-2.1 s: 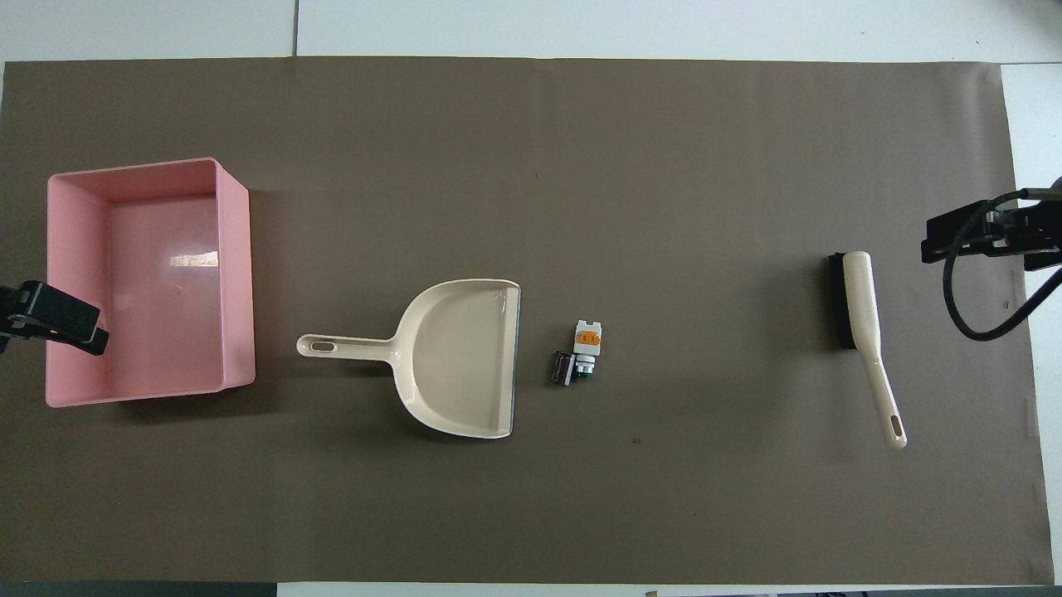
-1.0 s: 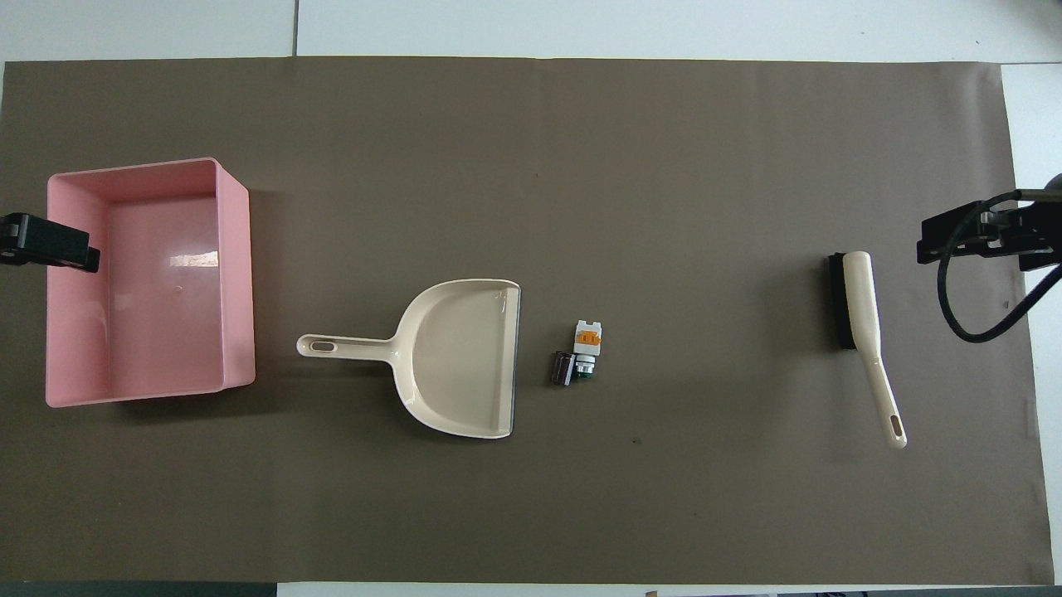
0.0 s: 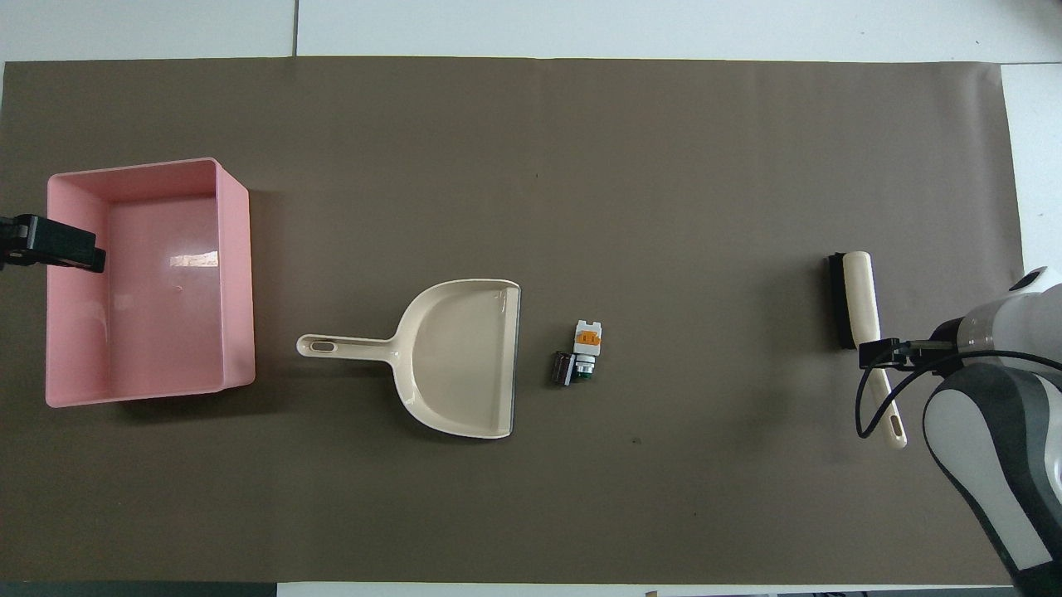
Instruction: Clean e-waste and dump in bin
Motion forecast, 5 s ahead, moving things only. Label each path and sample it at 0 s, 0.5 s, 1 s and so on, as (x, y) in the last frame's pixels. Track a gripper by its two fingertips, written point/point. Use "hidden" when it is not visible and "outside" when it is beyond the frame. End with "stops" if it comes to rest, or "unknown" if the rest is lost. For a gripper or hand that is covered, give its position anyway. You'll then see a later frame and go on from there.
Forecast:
beige brush with black bristles: (863, 330) (863, 330) (863, 330) (870, 329) (829, 320) (724, 347) (671, 370) (663, 377) (654, 378) (641, 384) (612, 399)
robot's left gripper: (92, 260)/outside (95, 260)/(0, 258) (95, 260)/(1, 258) (95, 260)/(1, 258) (120, 241)/(28, 230) (255, 304)/(207, 240) (342, 350)/(331, 287) (357, 374)/(353, 319) (363, 365)/(360, 330) (360, 360)/(359, 337) (361, 370)/(361, 347)
robot's right gripper: (934, 364)/(865, 359) (921, 382)/(858, 379) (906, 385)/(860, 383) (888, 390)/(870, 390) (868, 375)/(849, 375) (736, 407)/(717, 407) (686, 436)/(667, 437) (682, 438)/(664, 439) (670, 441)/(652, 443) (662, 446)/(644, 448) (640, 461)/(623, 463)

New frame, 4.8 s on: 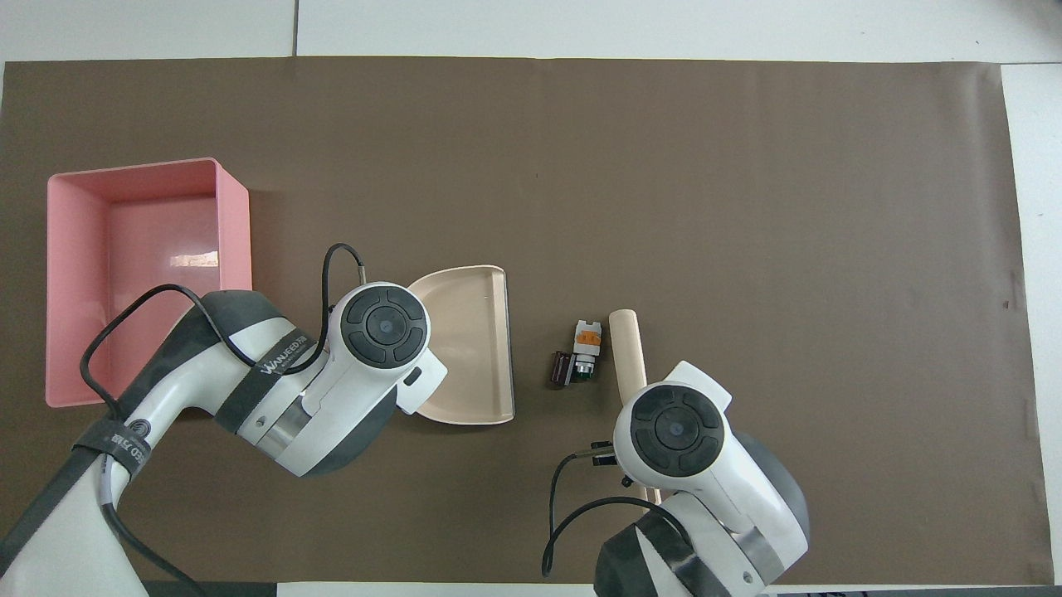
beige dustpan: (438, 345) (444, 363) (442, 369) (441, 371) (441, 371) (443, 362) (410, 350) (368, 341) (318, 326) (220, 302) (108, 280)
beige brush with black bristles: (634, 388) (584, 412) (506, 434) (525, 424) (697, 359) (855, 315) (902, 310) (904, 315) (905, 318) (905, 324) (901, 332)
green push-button switch: (586, 348) (549, 366) (470, 393) (456, 399) (456, 400) (456, 390) (420, 376) (378, 367) (333, 356) (244, 336) (137, 318)
black cylindrical capacitor: (563, 368) (531, 389) (473, 426) (461, 432) (461, 431) (462, 422) (428, 409) (386, 399) (343, 386) (252, 372) (145, 359)
robot's left gripper: (356, 359)/(355, 337) (365, 377)/(365, 354) (362, 383)/(362, 360) (361, 385)/(362, 362) (361, 385)/(361, 362) (363, 381)/(363, 359) (334, 358)/(336, 335) (288, 346)/(289, 323) (235, 338)/(235, 314) (118, 322)/(119, 295) outside
robot's right gripper: (652, 451)/(634, 452) (615, 473)/(598, 476) (527, 510)/(509, 516) (534, 499)/(516, 503) (711, 429)/(690, 429) (890, 389)/(869, 390) (935, 371)/(916, 372) (930, 378)/(912, 378) (929, 377)/(911, 377) (930, 383)/(913, 384) (941, 384)/(900, 387)

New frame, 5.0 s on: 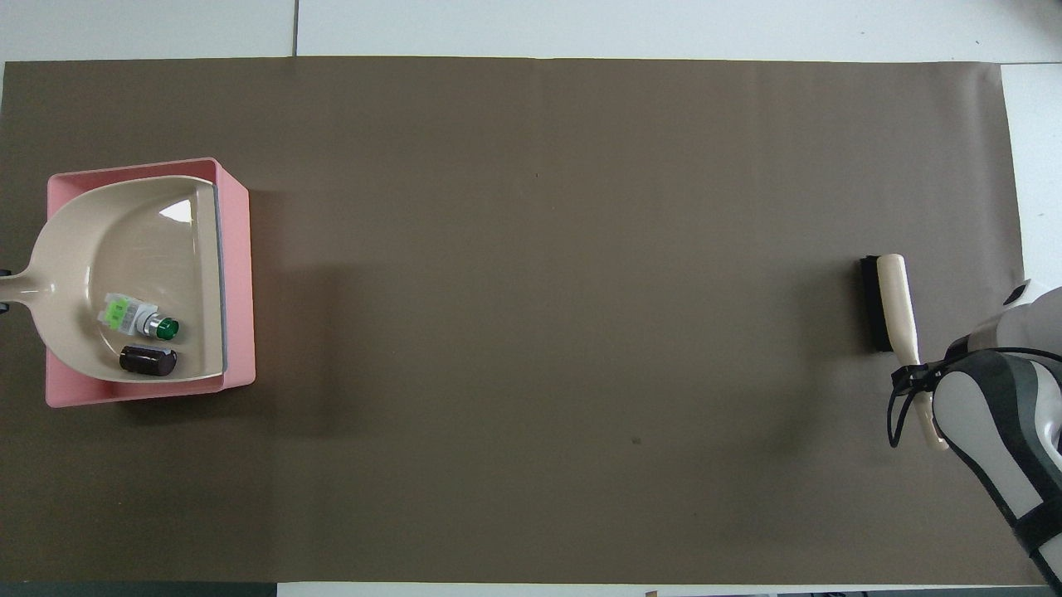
beige dustpan: (111, 280) (31, 271) (1, 286) (0, 284) (0, 283) (0, 275) (38, 269) (118, 281) (176, 291) (283, 307) (384, 320)
green push-button switch: (139, 318) (56, 306) (6, 318) (91, 307) (164, 300) (191, 300) (191, 300) hidden hidden hidden hidden
black cylindrical capacitor: (148, 360) (67, 339) (14, 354) (100, 344) (153, 340) (152, 340) (149, 338) hidden (151, 340) (151, 340) hidden
robot's left gripper: outside outside outside outside outside outside outside (7, 278)/(12, 248) (50, 280)/(54, 250) (185, 308)/(191, 280) (310, 319)/(312, 295)
robot's right gripper: (939, 384)/(900, 387) (976, 330)/(904, 342) (1019, 257)/(930, 266) (1044, 280)/(950, 268) (1049, 281)/(955, 268) (1050, 280)/(956, 266) (1054, 280)/(959, 263) (1059, 279)/(962, 263) (1054, 275)/(956, 264) stops

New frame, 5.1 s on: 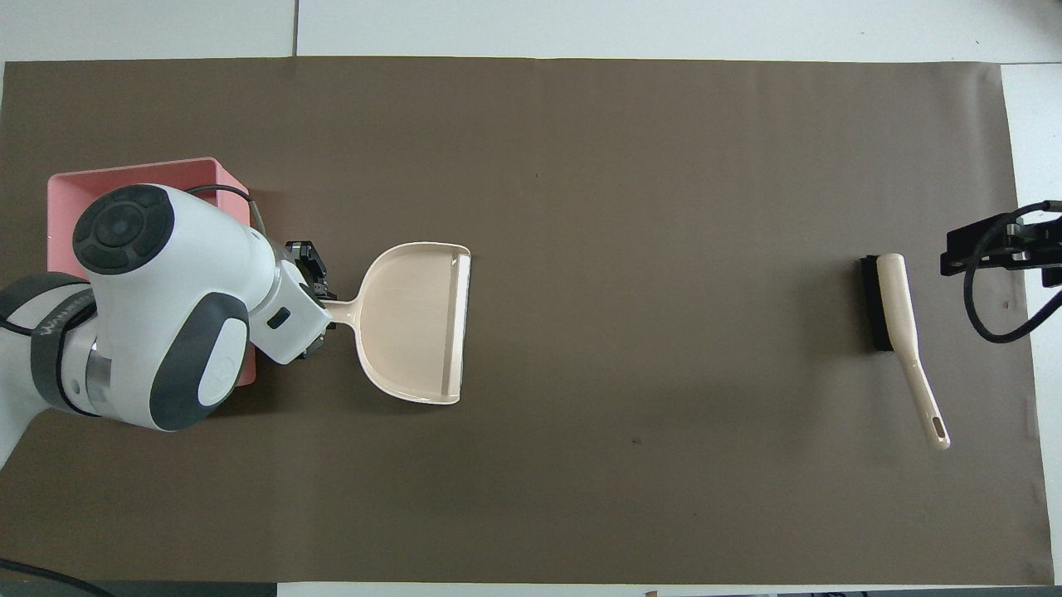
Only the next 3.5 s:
beige dustpan: (400, 322) (445, 311) (461, 302) stops
robot's left gripper: (325, 322)/(326, 298) (366, 328)/(365, 306) (375, 338)/(366, 303) (334, 335)/(297, 286) (223, 301)/(156, 282) (100, 255)/(12, 251) (20, 266)/outside (20, 269)/outside

